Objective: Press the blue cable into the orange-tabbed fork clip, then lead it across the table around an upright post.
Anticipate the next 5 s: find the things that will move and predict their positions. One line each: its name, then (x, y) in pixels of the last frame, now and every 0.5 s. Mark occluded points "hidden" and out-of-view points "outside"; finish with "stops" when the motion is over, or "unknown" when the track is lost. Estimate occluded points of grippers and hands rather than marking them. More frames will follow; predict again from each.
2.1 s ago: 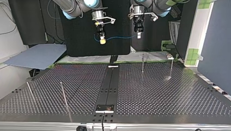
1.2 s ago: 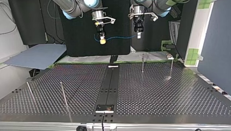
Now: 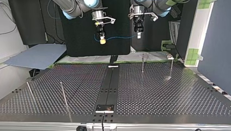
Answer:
blue cable: (126, 38) (126, 38) (127, 37) (128, 32) (129, 29) (130, 35) (132, 39) (132, 42) (133, 45) (133, 47) (134, 50)
robot's left gripper: (139, 38) (139, 38) (139, 38) (142, 30) (143, 29) (143, 31) (146, 37) (146, 44) (145, 44) (149, 47) (149, 52)
robot's right gripper: (103, 42) (103, 42) (103, 42) (104, 34) (104, 34) (108, 43) (110, 44) (110, 48) (111, 53) (112, 53) (114, 54)

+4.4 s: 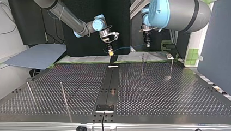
blue cable: (133, 47) (133, 49) (134, 52) (135, 55) (135, 58) (134, 59) (134, 58) stops
robot's left gripper: (148, 47) (149, 51) (149, 55) (149, 58) (151, 62) (152, 63) (152, 58) (150, 52) (150, 51) stops
robot's right gripper: (112, 53) (113, 54) (114, 55) (113, 56) (112, 60) (110, 62) stops

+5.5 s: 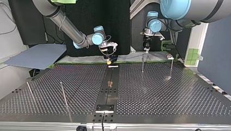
robot's left gripper: (146, 51) (145, 52) (144, 51) (138, 50) (136, 54) (132, 54) (133, 57) (131, 50) (129, 52) (130, 56) (132, 57)

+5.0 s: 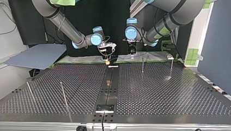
blue cable: (133, 57) (133, 58) (132, 60) (133, 59) (133, 59) (132, 59) (129, 62) (127, 66) (125, 68) (122, 70) (120, 71)
robot's left gripper: (132, 57) (133, 58) (133, 64) (134, 63) (135, 62) (134, 61) (128, 64) (127, 69) (126, 71) (123, 73) (120, 76)
robot's right gripper: (108, 62) (108, 61) (108, 61) (108, 61) (108, 61) (107, 62) (106, 67) (102, 72) (98, 78) (93, 82) (90, 84)

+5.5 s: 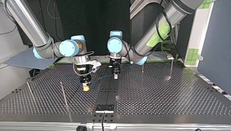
blue cable: (117, 73) (115, 75) (114, 77) (113, 80) (110, 84) (108, 88) (104, 92) (101, 95) (96, 98) (94, 96) (93, 93)
robot's left gripper: (116, 78) (113, 80) (112, 83) (111, 86) (109, 90) (105, 96) (101, 99) (98, 102) (93, 104) (90, 103) (90, 99)
robot's right gripper: (87, 87) (86, 89) (84, 92) (83, 94) (77, 100) (70, 101) (63, 102) (54, 103) (46, 102) (41, 100) (42, 94)

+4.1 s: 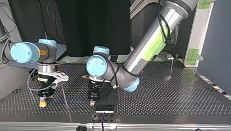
blue cable: (96, 98) (94, 95) (94, 92) (95, 89) (96, 88) (96, 88) (96, 87) stops
robot's left gripper: (92, 105) (90, 102) (90, 99) (92, 93) (92, 93) (92, 93) (92, 91) (94, 87) (96, 88) stops
robot's right gripper: (45, 102) (41, 99) (43, 93) (47, 87) (52, 83) (54, 81) (52, 83) (55, 81) (56, 78) (58, 73) (57, 72)

